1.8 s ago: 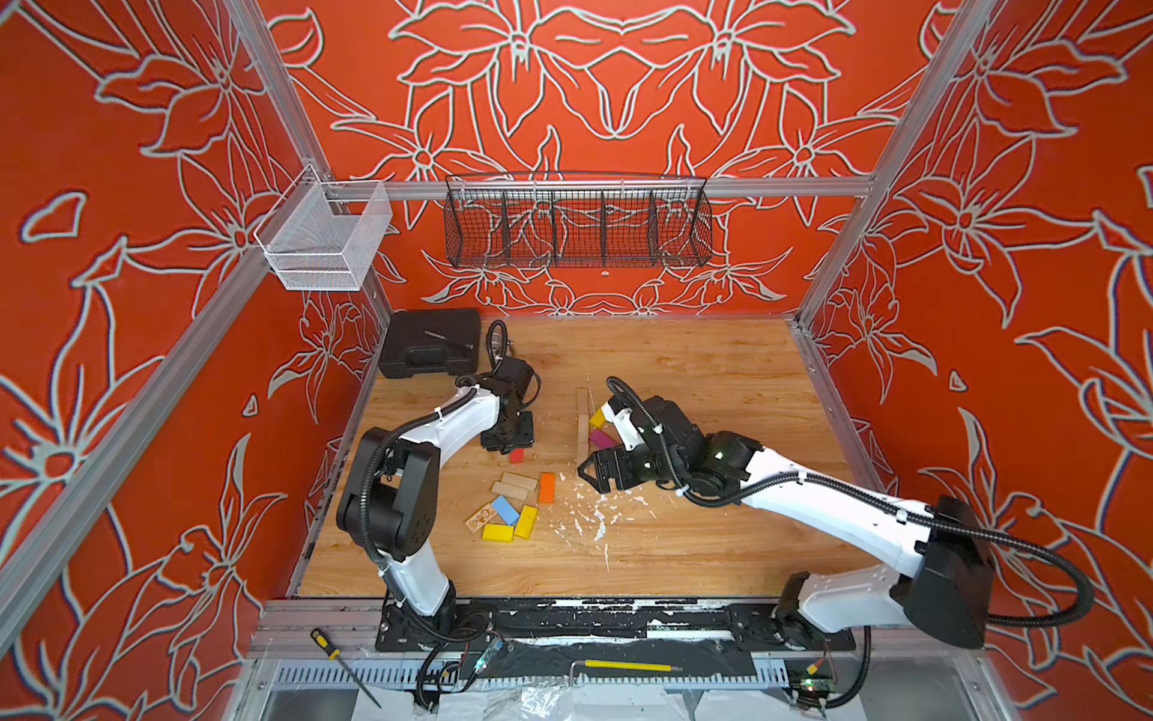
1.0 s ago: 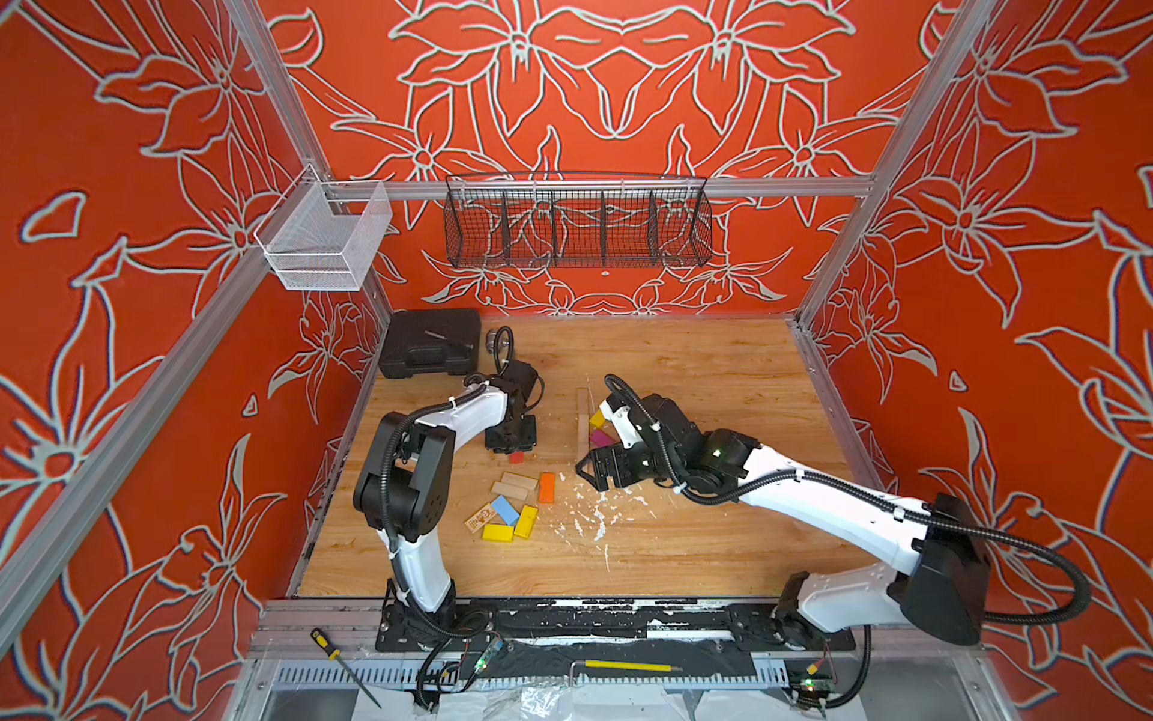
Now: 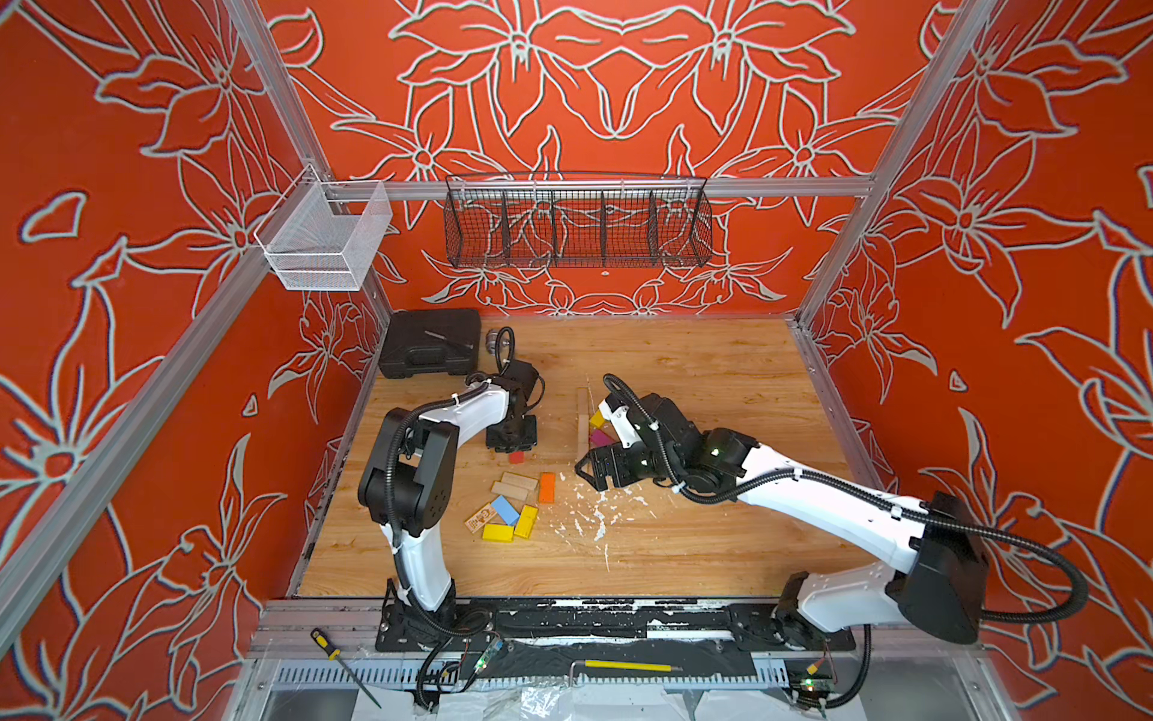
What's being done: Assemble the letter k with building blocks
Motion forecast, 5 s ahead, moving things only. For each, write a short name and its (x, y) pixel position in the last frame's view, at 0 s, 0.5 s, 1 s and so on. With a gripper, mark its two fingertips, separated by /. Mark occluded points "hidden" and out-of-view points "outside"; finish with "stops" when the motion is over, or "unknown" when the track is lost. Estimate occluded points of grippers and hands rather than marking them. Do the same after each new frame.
plain wooden block: (510, 490) (510, 490) (510, 490) (510, 490) hidden hidden hidden (510, 490) (509, 490) (507, 489) (521, 463)
left gripper: (506, 449)/(524, 449) (506, 448)/(524, 448) (506, 447)/(524, 447) (495, 453)/(518, 451) (495, 475)/(519, 475) (495, 493)/(521, 494) (494, 489)/(523, 493) (492, 485)/(525, 492) (491, 483)/(525, 491) (490, 483)/(524, 490) (504, 459)/(538, 463)

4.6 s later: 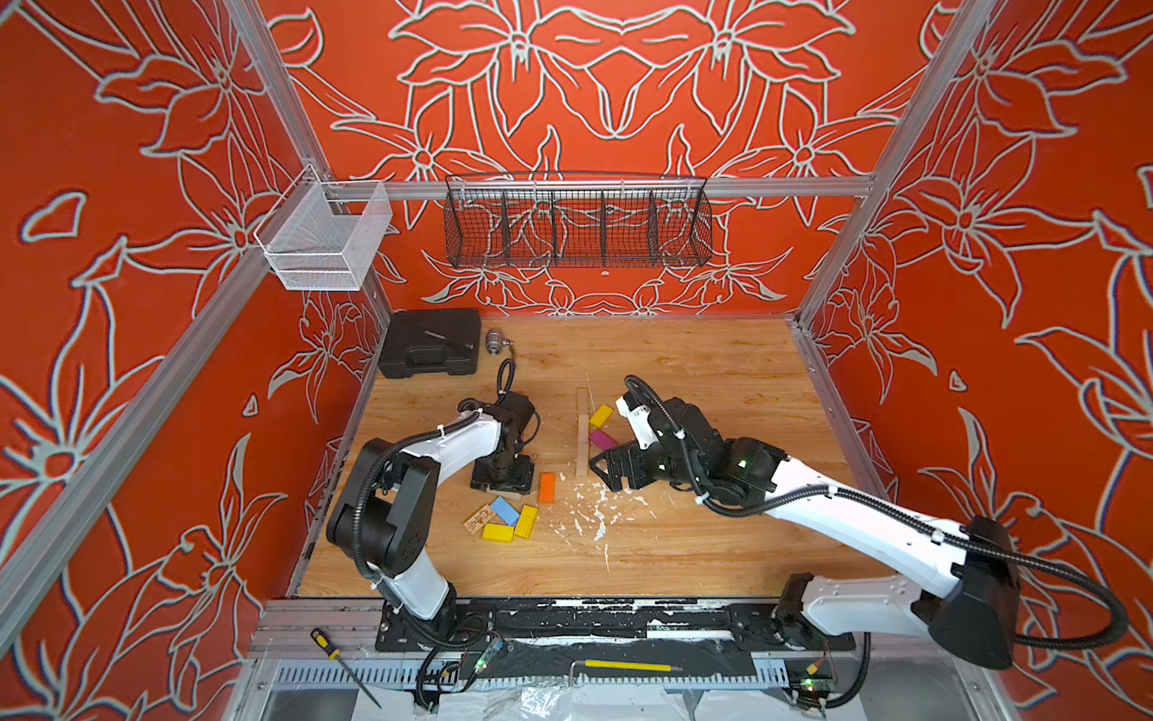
plain wooden block: (506, 488) (524, 457) (542, 425) (550, 414) (551, 417) (551, 418) (551, 418) (551, 418) (550, 416) stops
left gripper: (490, 483)/(524, 490) (508, 453)/(542, 456) (526, 423)/(559, 423) (534, 412)/(567, 411) (539, 402)/(569, 408) (545, 393)/(566, 408) (546, 410)/(559, 426) (546, 409)/(559, 425) (544, 409)/(555, 424) stops
right gripper: (589, 463)/(611, 488) (593, 462)/(614, 488) (597, 460)/(618, 487) (600, 459)/(621, 487) (603, 456)/(625, 487) (610, 453)/(631, 484) (621, 449)/(641, 483) stops

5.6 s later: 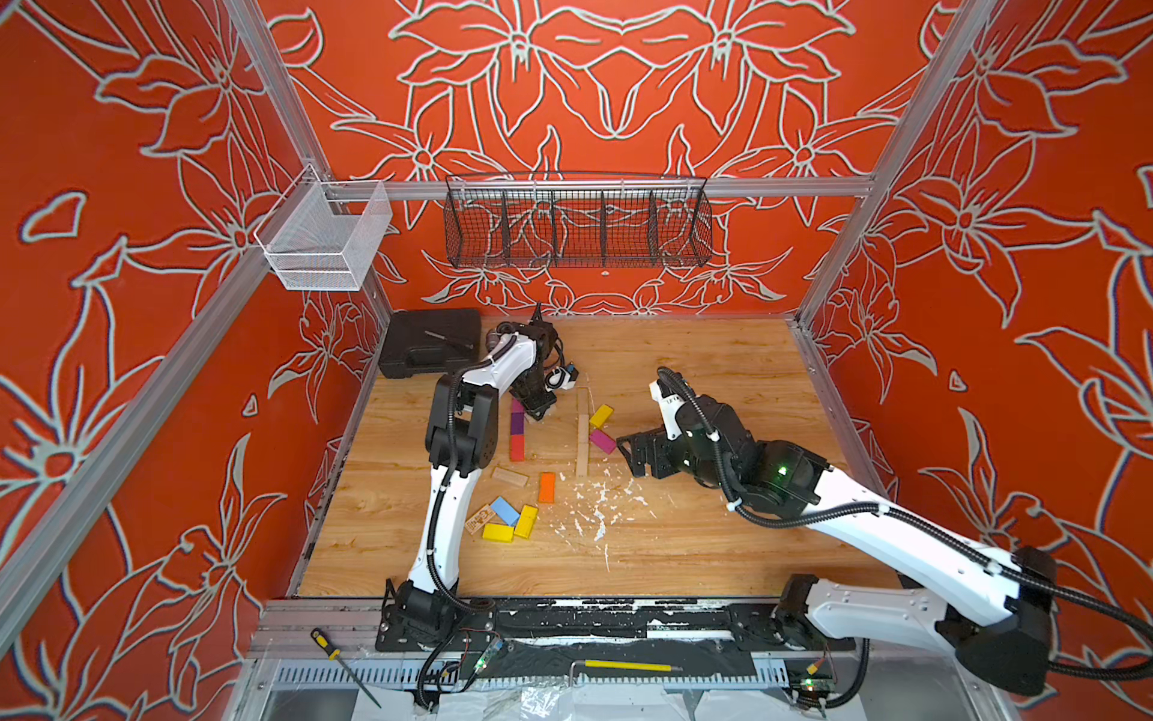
plain wooden block: (510, 476) (510, 476) (510, 476) (510, 476) (510, 476) (510, 476) (510, 477) (510, 479) (508, 481) (516, 465) (536, 438)
left gripper: (533, 404)/(544, 420) (534, 402)/(545, 418) (535, 395)/(550, 411) (501, 420)/(521, 418) (484, 459)/(507, 442) (493, 494)/(514, 472) (500, 491)/(517, 472) (503, 488)/(517, 472) (501, 489)/(516, 474) (509, 474)/(524, 458) (529, 446)/(543, 431)

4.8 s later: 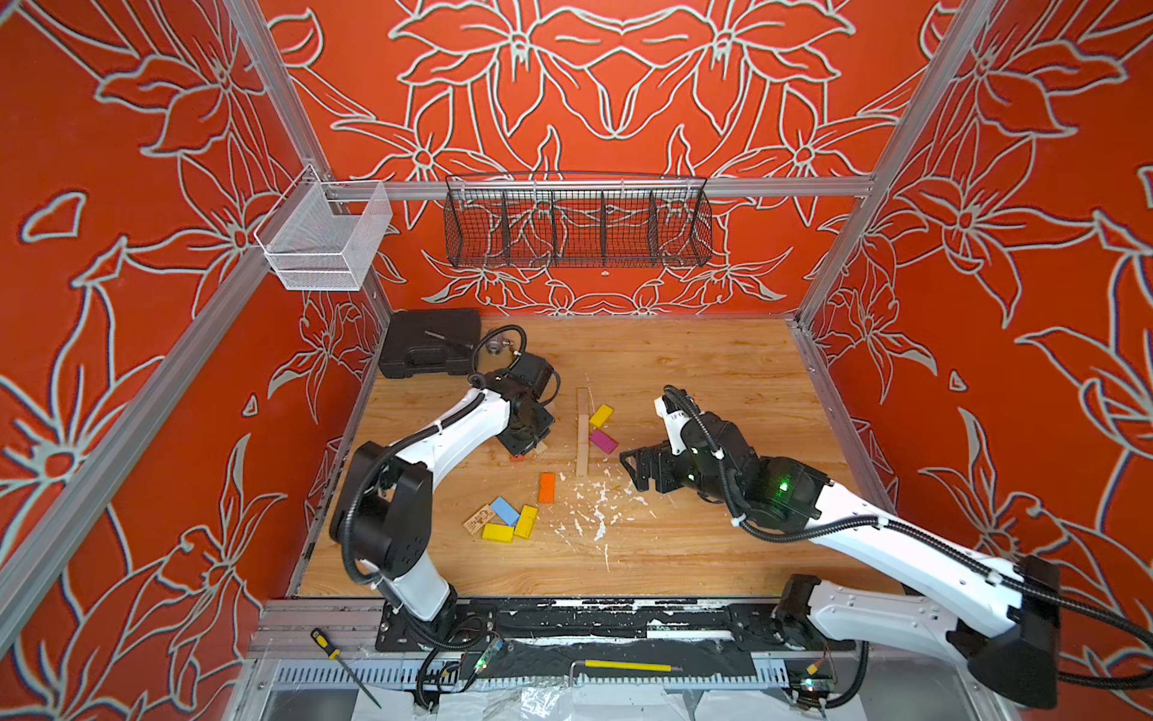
left gripper: (524, 447)/(539, 431) (534, 446)/(548, 431) (536, 448)/(552, 432) (492, 429)/(519, 407) (474, 464)/(484, 430) (484, 498)/(495, 461) (489, 510)/(504, 472) stops
right gripper: (620, 456)/(640, 490) (622, 456)/(640, 490) (622, 454)/(640, 489) (604, 446)/(621, 474) (558, 438)/(574, 459) (538, 436)/(553, 455) stops

